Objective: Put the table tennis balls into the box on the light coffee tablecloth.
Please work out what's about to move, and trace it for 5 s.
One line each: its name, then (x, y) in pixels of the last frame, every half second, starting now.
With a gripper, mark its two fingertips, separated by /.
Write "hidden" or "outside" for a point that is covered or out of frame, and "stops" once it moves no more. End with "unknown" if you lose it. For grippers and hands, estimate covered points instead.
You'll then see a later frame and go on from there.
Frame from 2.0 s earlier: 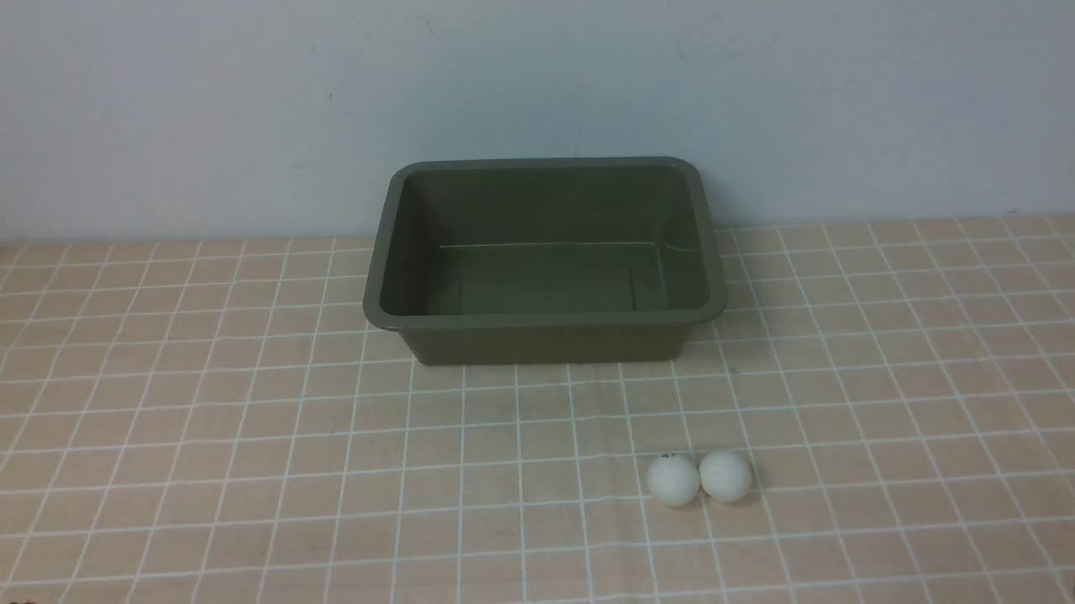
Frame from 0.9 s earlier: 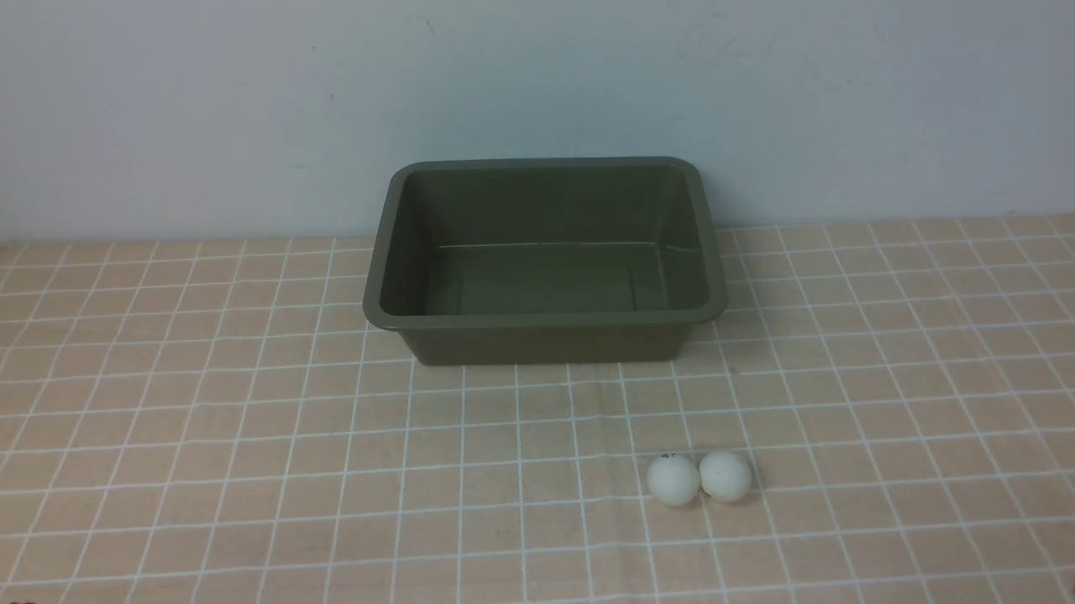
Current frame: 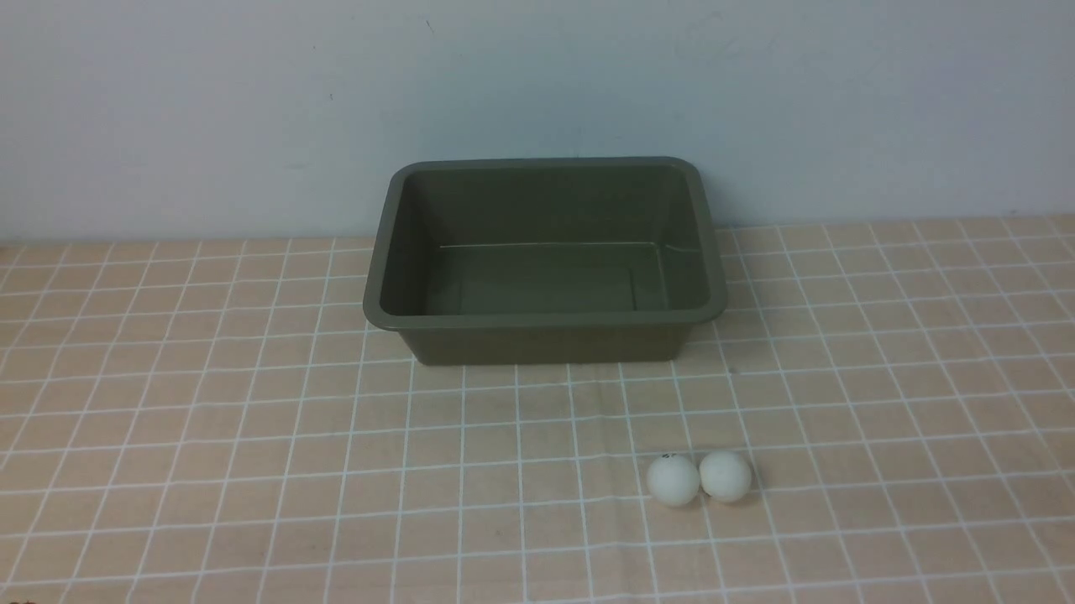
robot's right gripper: outside outside outside outside outside outside (923, 373)/(1018, 343) (795, 471)/(844, 403) (777, 499)/(784, 415) (757, 505)/(744, 422) (737, 513)/(725, 434)

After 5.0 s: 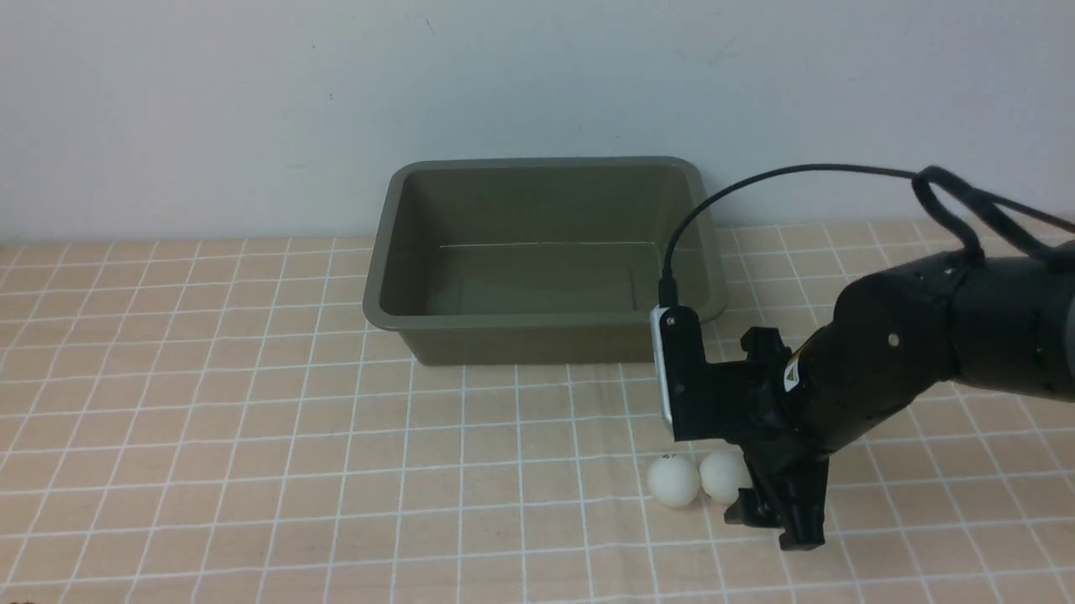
white table tennis ball: (726, 475) (727, 473) (731, 470) (694, 344) (600, 226) hidden (616, 240) (603, 243) (584, 247) (581, 247) (590, 246)
robot's right gripper: (737, 513)/(725, 434) (724, 517)/(714, 444) (734, 500)/(730, 452) (692, 377)/(701, 333) (589, 253)/(607, 212) (593, 278)/(617, 238) (616, 241)/(645, 196) (669, 327)/(714, 296) (623, 445)/(668, 412) (640, 452)/(683, 416) (622, 463)/(667, 430)

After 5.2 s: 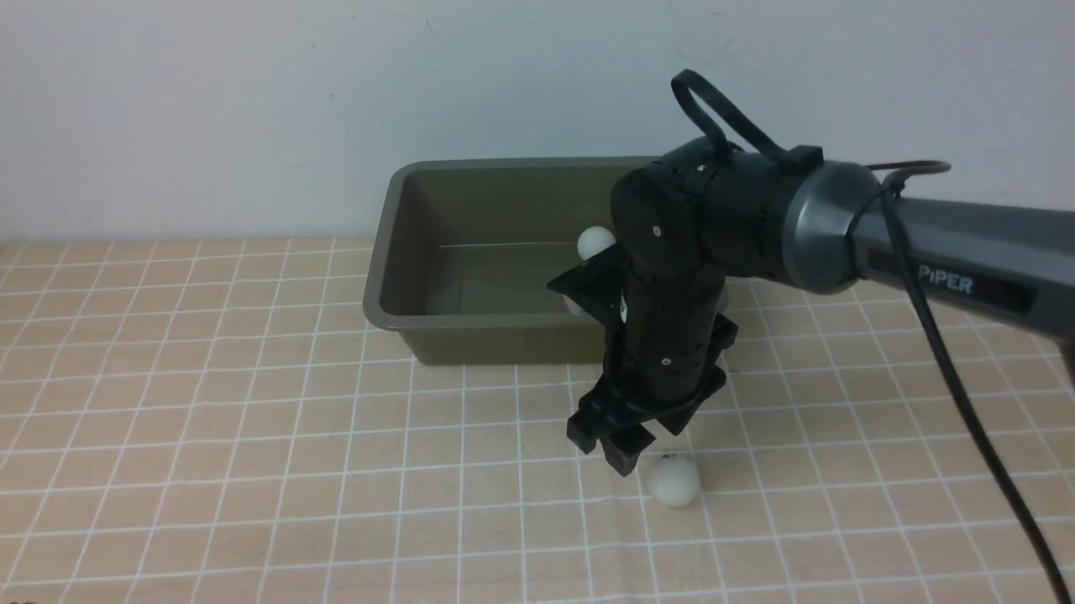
white table tennis ball: (674, 480) (674, 480) (674, 480) (674, 480) (674, 480) (660, 454) (632, 374) (629, 254) (632, 255) hidden (595, 329)
robot's right gripper: (622, 464)/(667, 430) (660, 491)/(704, 454) (660, 492)/(703, 455) (649, 482)/(691, 445) (652, 498)/(694, 460) (651, 502)/(684, 471) (602, 391)/(637, 363) (611, 228)/(647, 202) (612, 266)/(647, 244) (608, 278)/(651, 250) outside

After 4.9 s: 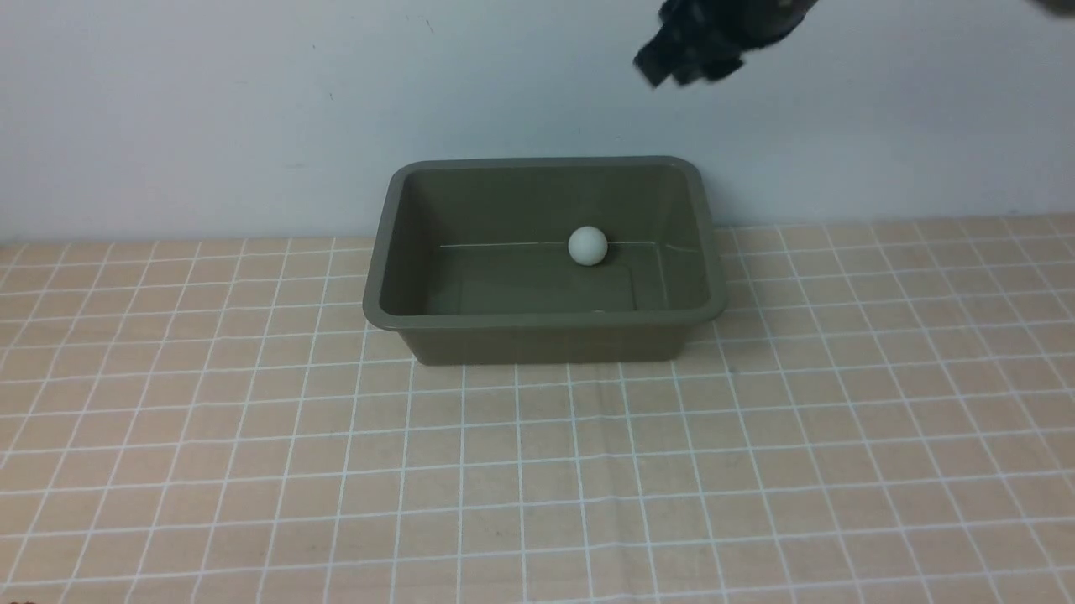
robot's right gripper: (680, 70)/(710, 49) outside outside outside outside outside outside outside (1044, 584)/(1044, 584) outside outside

